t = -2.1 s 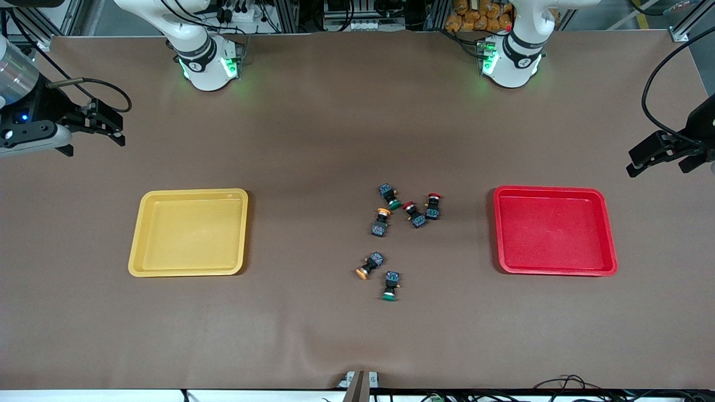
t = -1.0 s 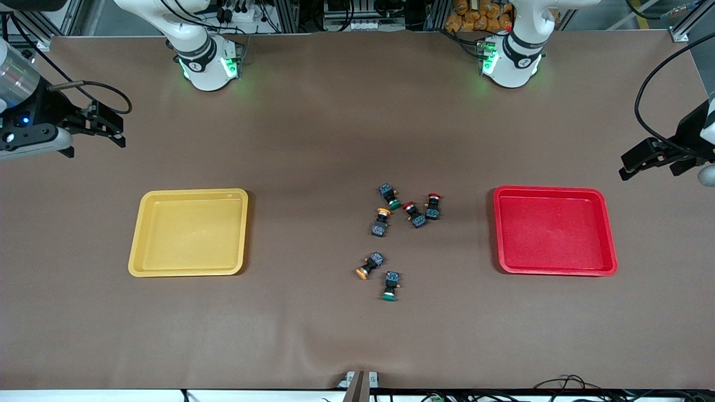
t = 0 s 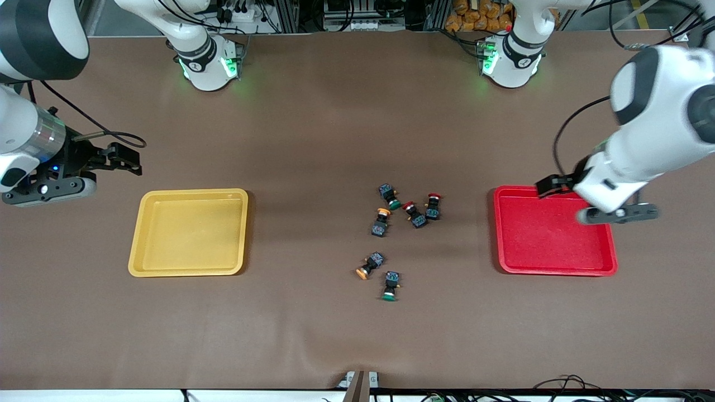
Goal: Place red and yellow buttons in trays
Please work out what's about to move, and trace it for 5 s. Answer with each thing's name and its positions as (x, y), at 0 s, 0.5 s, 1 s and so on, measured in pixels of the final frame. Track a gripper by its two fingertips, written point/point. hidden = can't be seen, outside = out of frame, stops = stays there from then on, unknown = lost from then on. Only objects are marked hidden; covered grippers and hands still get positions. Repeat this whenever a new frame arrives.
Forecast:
red push button: (432, 207) (432, 207) (432, 207) hidden hidden hidden (489, 229) (517, 234) (557, 242) (567, 243) (567, 243)
yellow push button: (381, 222) (381, 222) (381, 222) (381, 222) (381, 222) (381, 222) (381, 222) (381, 222) (381, 222) (375, 224) (356, 230)
robot's left gripper: (540, 196)/(579, 193) (483, 199)/(517, 194) (437, 201)/(468, 199) (422, 197)/(451, 197) (424, 197)/(448, 198) (432, 201)/(444, 201) (465, 213)/(478, 211) (513, 225)/(525, 222) (552, 234)/(565, 232) (561, 235)/(576, 234) (553, 242)/(581, 241)
robot's right gripper: (99, 179)/(140, 172) (155, 192)/(192, 191) (212, 211)/(246, 216) (261, 232)/(291, 245) (287, 237)/(315, 252) (319, 236)/(346, 251) (349, 230)/(375, 242) (363, 221)/(390, 230) (367, 227)/(389, 234) (373, 229)/(385, 233) (350, 236)/(362, 239)

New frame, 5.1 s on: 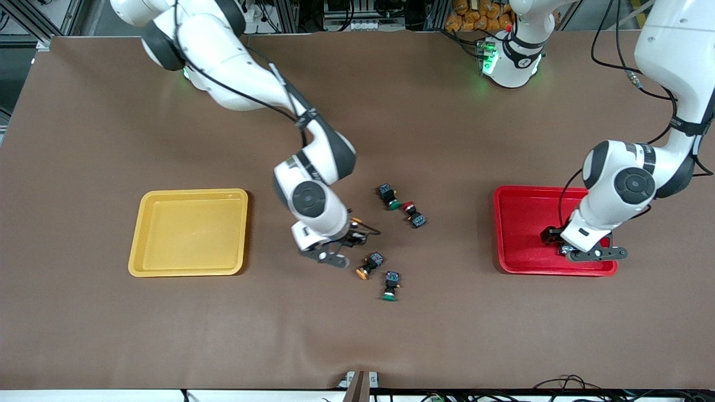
red push button: (414, 216) (414, 216) (414, 216) (414, 216) (414, 216) (437, 224) (479, 232) (523, 241) (532, 244) stops
yellow push button: (353, 231) (286, 233) (218, 235) (182, 233) (184, 232) (184, 232) hidden hidden hidden (184, 232) (184, 232)
robot's left gripper: (549, 244)/(578, 242) (495, 243)/(522, 235) (424, 234)/(447, 222) (409, 226)/(432, 214) (414, 225)/(424, 219) (435, 234)/(446, 228) (484, 246)/(496, 242) (520, 248)/(533, 246) (530, 247)/(543, 246) (536, 260)/(565, 258) (560, 261)/(596, 258)
robot's right gripper: (343, 238)/(356, 241) (278, 242)/(293, 243) (210, 244)/(223, 243) (180, 241)/(191, 238) (175, 238)/(186, 234) (170, 241)/(193, 232) (207, 236)/(234, 238) (250, 238)/(278, 250) (306, 245)/(330, 262) (345, 245)/(367, 263) (348, 257)/(367, 275)

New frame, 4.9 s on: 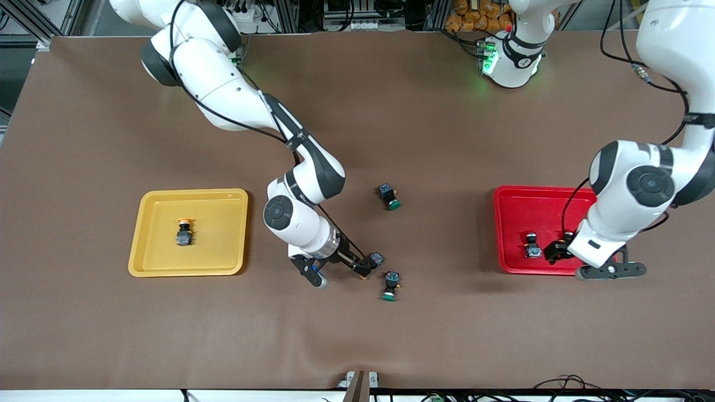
yellow push button: (370, 265) (370, 265) (359, 264) (349, 264) (300, 258) (244, 246) (218, 239) stops
robot's left gripper: (553, 263)/(589, 260) (575, 241)/(614, 236) (575, 194)/(618, 190) (610, 145)/(658, 144) (636, 129)/(687, 130) (635, 138)/(686, 139) (643, 141)/(695, 141) (637, 142)/(689, 143) stops
robot's right gripper: (348, 254)/(368, 272) (350, 261)/(369, 279) (360, 265)/(372, 275) (348, 265)/(356, 271) (295, 264)/(305, 270) (237, 253)/(248, 254) (212, 247)/(222, 246) (211, 245)/(221, 243) (197, 255)/(221, 250) (159, 270)/(187, 261) (87, 231)/(125, 216)

